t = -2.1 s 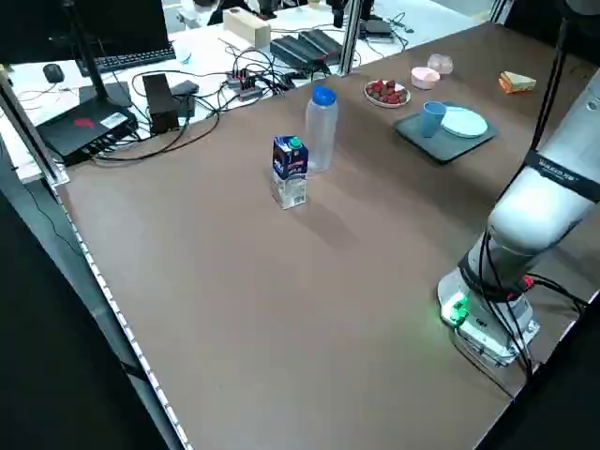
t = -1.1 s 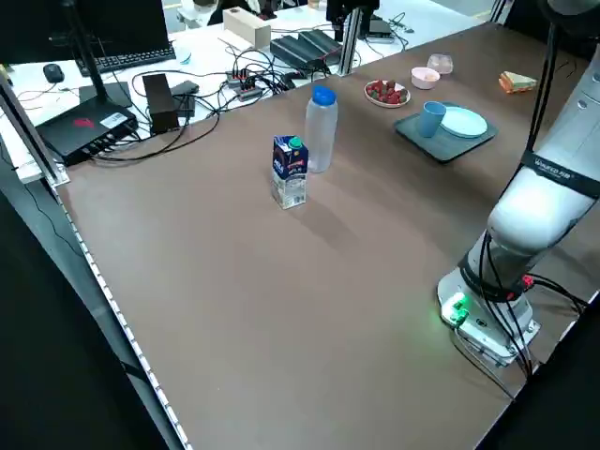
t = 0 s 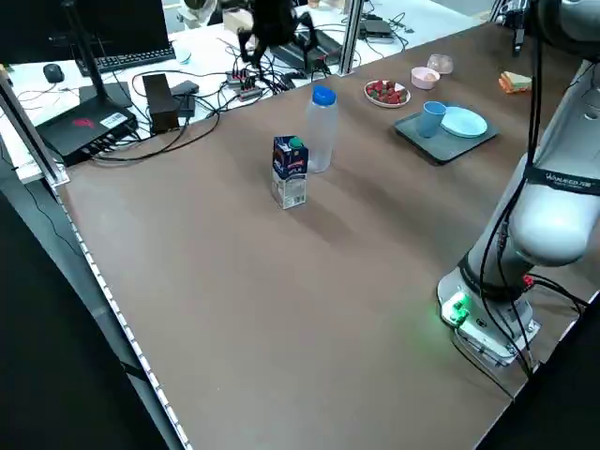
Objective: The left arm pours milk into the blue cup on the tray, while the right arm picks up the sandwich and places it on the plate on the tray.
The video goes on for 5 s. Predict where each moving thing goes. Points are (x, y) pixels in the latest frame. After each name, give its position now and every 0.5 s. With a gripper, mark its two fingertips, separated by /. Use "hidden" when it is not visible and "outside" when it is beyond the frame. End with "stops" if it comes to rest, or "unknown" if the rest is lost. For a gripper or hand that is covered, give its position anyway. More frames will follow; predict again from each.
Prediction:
left gripper: (257, 74)/(307, 66) (249, 89)/(295, 90) (241, 103)/(282, 114) (240, 112)/(275, 130) (242, 117)/(273, 140) (250, 131)/(279, 154) (259, 145)/(285, 169) (266, 155)/(291, 179) (270, 155)/(295, 180) (275, 155)/(300, 181) (278, 157)/(302, 180)
right gripper: (516, 55)/(541, 51) (512, 68)/(537, 63) (508, 81)/(534, 75) (507, 85)/(530, 79) (508, 82)/(525, 78) (488, 96)/(505, 91) (467, 109)/(484, 104) (454, 115)/(472, 109) (454, 107)/(476, 100) (454, 98)/(479, 91) outside

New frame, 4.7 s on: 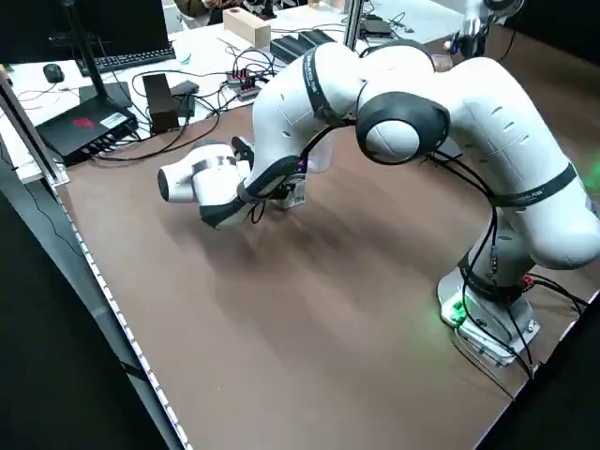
blue and white milk carton: (290, 172) (291, 170) (292, 168) (314, 125) (338, 75) (362, 31) (382, 55) (401, 80) (413, 95) stops
left gripper: (277, 156)/(302, 181) (280, 158)/(302, 178) (283, 160)/(302, 176) (305, 116)/(322, 130) (329, 64)/(345, 78) (354, 18)/(368, 31) (374, 43)/(388, 57) (394, 69)/(409, 84) (407, 85)/(422, 100) (409, 86)/(424, 103) (412, 88)/(426, 105)

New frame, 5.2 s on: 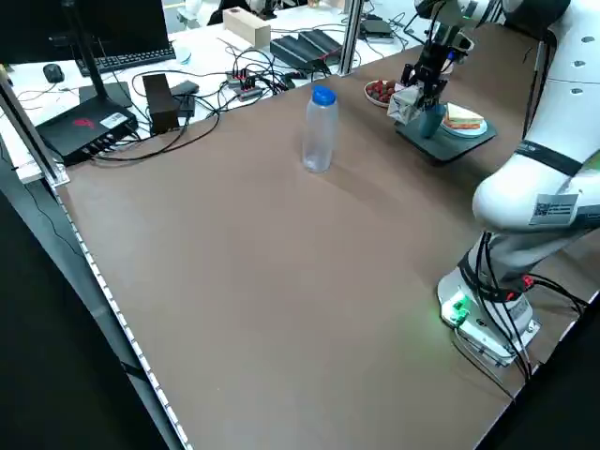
blue and white milk carton: (417, 98) (418, 98) (416, 91) (408, 75) (388, 55) (364, 45) (325, 71) (301, 103) (302, 137) (299, 150) (296, 163)
left gripper: (412, 88)/(427, 106) (413, 88)/(427, 106) (411, 82)/(425, 100) (403, 68)/(418, 86) (380, 47)/(398, 61) (355, 36)/(375, 48) (316, 63)/(335, 76) (291, 95)/(309, 109) (292, 130)/(311, 144) (288, 144)/(308, 158) (285, 158)/(305, 172)

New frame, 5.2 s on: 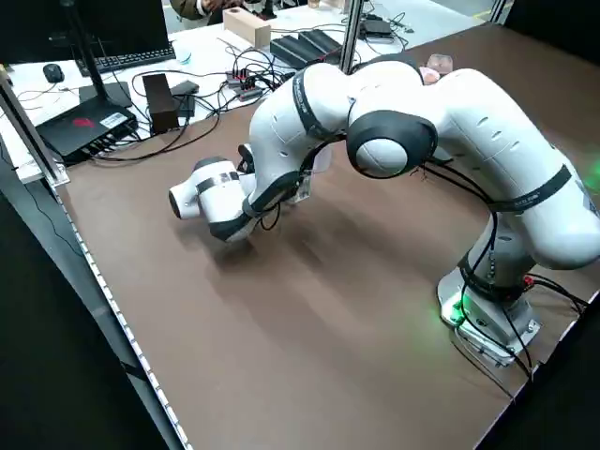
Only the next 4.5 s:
left gripper: (284, 164)/(304, 178) (277, 160)/(304, 184) (267, 117)/(297, 137) (260, 74)/(293, 87) (294, 58)/(329, 65) (327, 43)/(362, 42) (338, 30)/(368, 26) (346, 20)/(373, 14) stops

